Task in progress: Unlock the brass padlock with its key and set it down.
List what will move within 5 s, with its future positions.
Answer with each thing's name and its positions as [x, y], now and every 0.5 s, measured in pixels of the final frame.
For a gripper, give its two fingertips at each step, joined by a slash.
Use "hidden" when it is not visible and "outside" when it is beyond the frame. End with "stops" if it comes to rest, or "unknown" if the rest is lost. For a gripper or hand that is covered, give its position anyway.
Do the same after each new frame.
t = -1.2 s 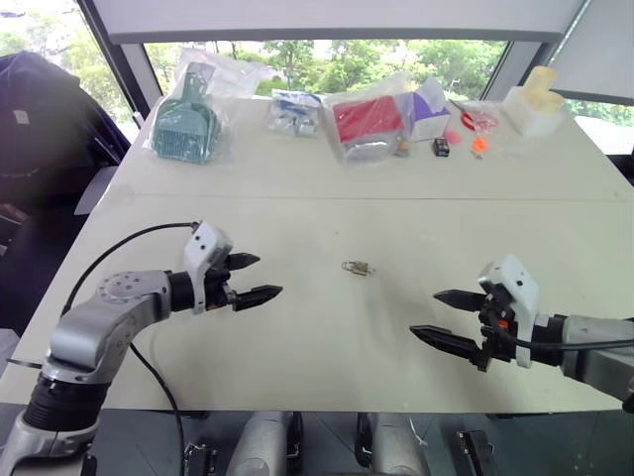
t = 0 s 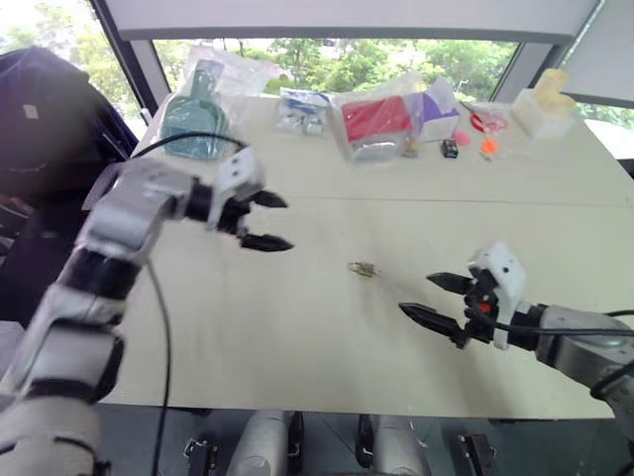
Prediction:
brass padlock: [363, 269] [359, 268] [357, 268] [355, 261] [355, 237] [355, 212] [353, 196] [351, 181] [351, 172] [355, 179] [362, 191]
small metal key: [377, 272] [373, 271] [372, 272] [369, 264] [370, 238] [371, 211] [370, 195] [368, 181] [368, 171] [371, 170] hidden
left gripper: [288, 205]/[294, 247] [362, 238]/[358, 275] [365, 256]/[362, 284] [362, 256]/[360, 272] [364, 229]/[362, 246] [365, 203]/[364, 221] [364, 186]/[362, 205] [361, 169]/[359, 189] [361, 160]/[358, 180] [366, 168]/[362, 189] [369, 178]/[363, 202]
right gripper: [426, 278]/[398, 304] [440, 284]/[404, 302] [443, 282]/[404, 297] [427, 261]/[392, 271] [401, 235]/[380, 240] [376, 208]/[369, 210] [369, 192]/[365, 194] [368, 177]/[364, 181] [370, 181]/[359, 184] [375, 195]/[353, 199] [376, 187]/[352, 194]

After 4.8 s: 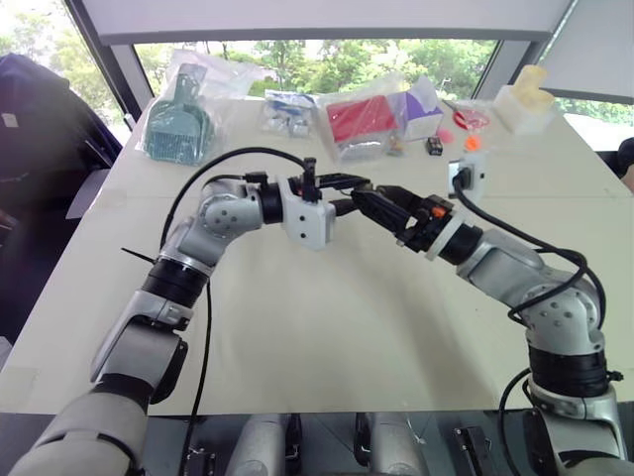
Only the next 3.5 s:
brass padlock: [360, 191] [365, 190] [369, 189] [371, 189] [369, 192] [368, 194] [369, 239] [372, 261]
left gripper: [371, 181]/[364, 202] [361, 169]/[358, 203] [348, 154]/[351, 205] [343, 137]/[352, 194] [335, 143]/[346, 197] [327, 150]/[341, 199] [312, 218]/[323, 262] [303, 249]/[313, 291]
right gripper: [375, 187]/[351, 194] [376, 187]/[358, 193] [376, 188]/[367, 192] [376, 190]/[370, 193] [375, 194]/[368, 196] [374, 198]/[367, 200] [375, 240]/[370, 243] [372, 259]/[366, 261]

